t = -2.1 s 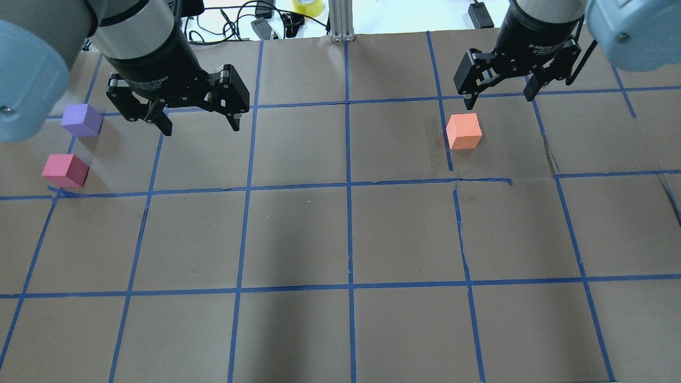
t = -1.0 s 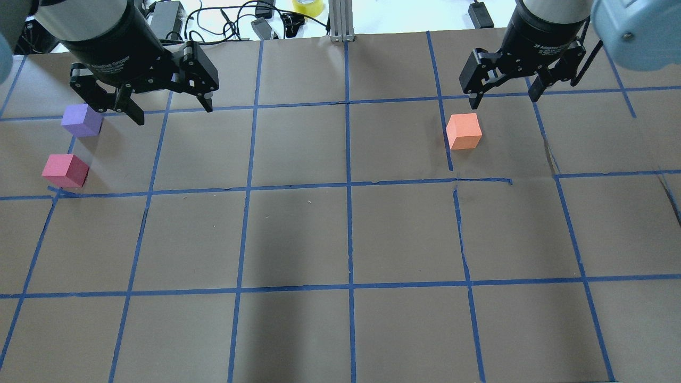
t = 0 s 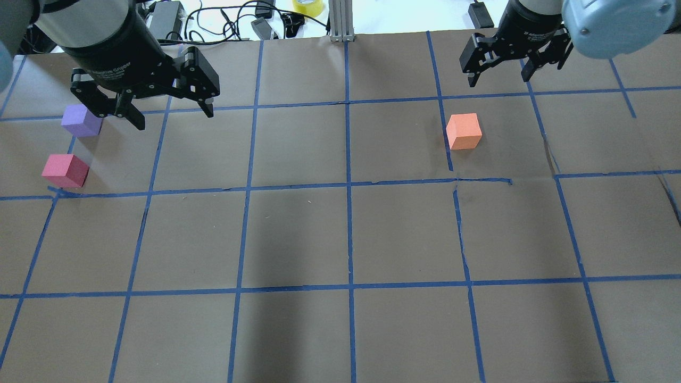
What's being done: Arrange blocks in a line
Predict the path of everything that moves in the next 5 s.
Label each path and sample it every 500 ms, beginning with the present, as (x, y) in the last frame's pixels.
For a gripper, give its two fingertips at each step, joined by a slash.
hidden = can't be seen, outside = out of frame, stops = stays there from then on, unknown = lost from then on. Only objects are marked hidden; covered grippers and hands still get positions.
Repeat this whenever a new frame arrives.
orange block: (464, 131) (464, 131) (464, 131) (464, 131) (463, 128) (444, 123) (379, 123) (342, 126) (332, 131) (334, 134) (336, 135)
robot's left gripper: (147, 125)/(209, 113) (147, 125)/(209, 113) (147, 125)/(209, 113) (148, 126)/(210, 113) (150, 127)/(211, 114) (154, 129)/(215, 115) (143, 127)/(205, 115) (137, 126)/(200, 116) (146, 139)/(208, 129) (160, 141)/(219, 129) (182, 137)/(238, 124)
robot's right gripper: (473, 82)/(522, 77) (457, 88)/(496, 84) (451, 110)/(487, 106) (449, 122)/(483, 118) (453, 125)/(479, 122) (440, 111)/(463, 108) (370, 105)/(393, 107) (328, 118)/(350, 120) (325, 124)/(345, 124) (327, 129)/(348, 127) (323, 118)/(358, 116)

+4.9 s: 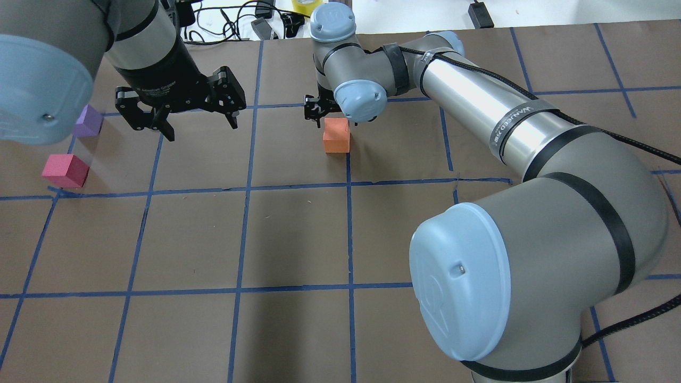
orange block: (336, 135) (336, 135) (336, 135) (336, 135) (336, 135) (336, 135) (336, 135) (336, 135) (331, 130) (273, 114) (188, 101)
robot's left gripper: (177, 137)/(233, 124) (199, 148)/(251, 135) (239, 140)/(282, 128) (290, 127)/(330, 116) (311, 128)/(348, 121) (318, 131)/(354, 124) (320, 134)/(354, 128) (323, 138)/(351, 134) (323, 134)/(342, 131) (262, 117)/(282, 113) (180, 104)/(201, 101)
robot's right gripper: (324, 123)/(355, 122) (351, 97)/(388, 97) (417, 67)/(462, 66) (465, 79)/(518, 75) (473, 102)/(526, 95) stops

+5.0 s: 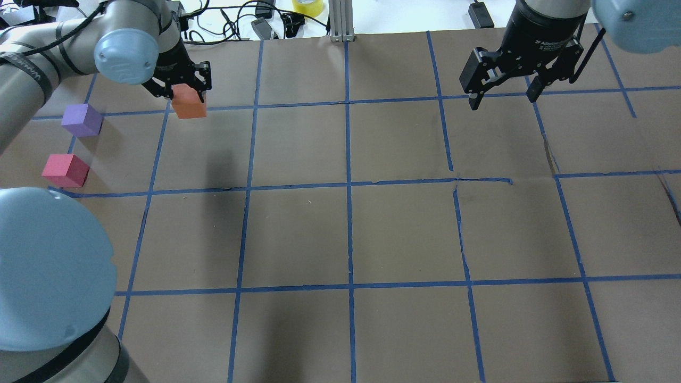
orange block: (188, 101) (143, 110) (97, 120) (52, 129) (56, 131) (60, 133) (66, 138) (70, 139) (74, 140) stops
robot's left gripper: (180, 104)/(201, 101) (109, 111)/(130, 108) (54, 124)/(75, 122) (40, 133)/(60, 131) (47, 134)/(66, 131) (51, 136)/(70, 134) (58, 141)/(76, 139) (65, 146)/(83, 144) stops
robot's right gripper: (475, 105)/(528, 98) (477, 105)/(530, 98) (481, 103)/(535, 96) (482, 101)/(537, 94) (492, 98)/(547, 89) stops

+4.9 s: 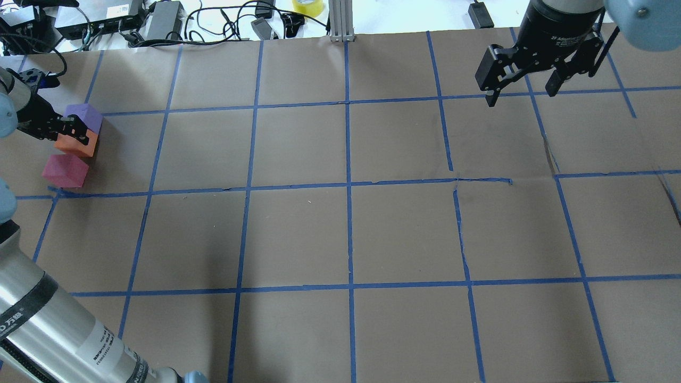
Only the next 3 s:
robot's left gripper: (69, 144)/(86, 143) (68, 144)/(86, 143) (67, 143)/(86, 142) (55, 137)/(88, 135) (45, 108)/(82, 108) (19, 92)/(65, 90) (110, 83)/(163, 80)

